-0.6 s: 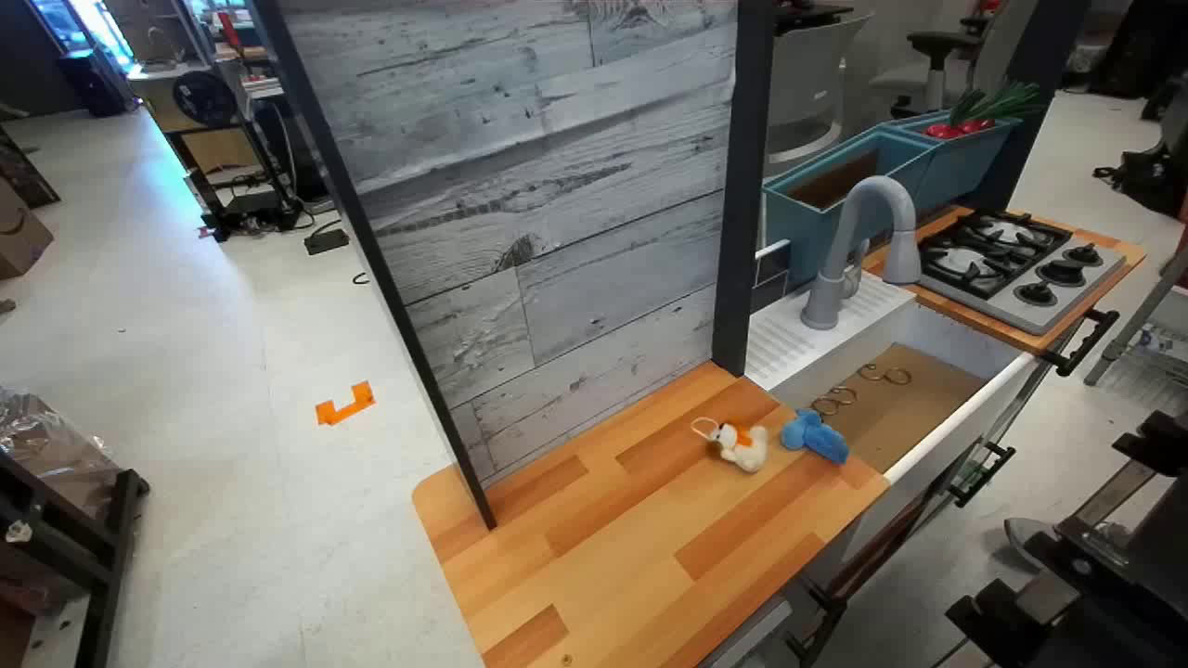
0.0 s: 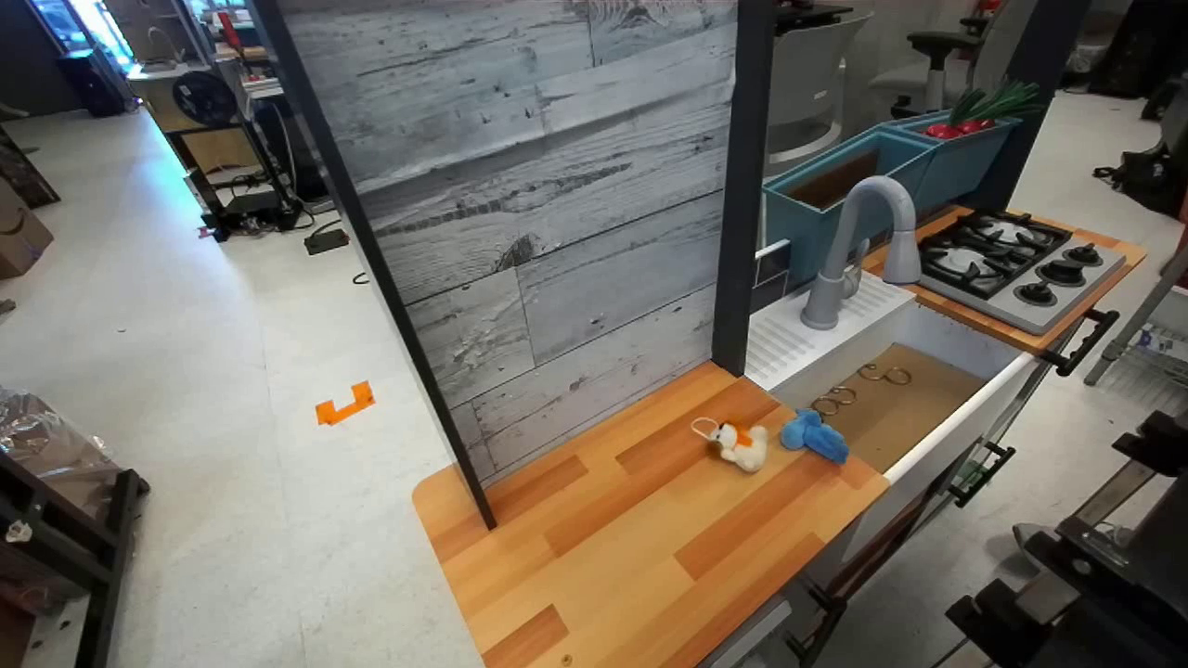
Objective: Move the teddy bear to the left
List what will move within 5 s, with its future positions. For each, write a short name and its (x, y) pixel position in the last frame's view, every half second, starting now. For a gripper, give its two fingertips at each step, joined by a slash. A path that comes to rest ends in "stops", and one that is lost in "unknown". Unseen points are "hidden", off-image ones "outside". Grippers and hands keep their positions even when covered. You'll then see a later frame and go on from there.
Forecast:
small white teddy bear: (741, 445) (741, 445) (741, 445) (741, 445) (741, 445) (741, 445) (741, 445) (741, 445) (727, 461) (666, 507) (627, 535)
gripper: outside outside outside (1013, 265)/(957, 333) (892, 336)/(837, 393) (809, 365)/(759, 420) (785, 397)/(738, 450) (765, 420)/(720, 473) (739, 448)/(718, 475) (664, 493)/(655, 505) (623, 539)/(613, 552)

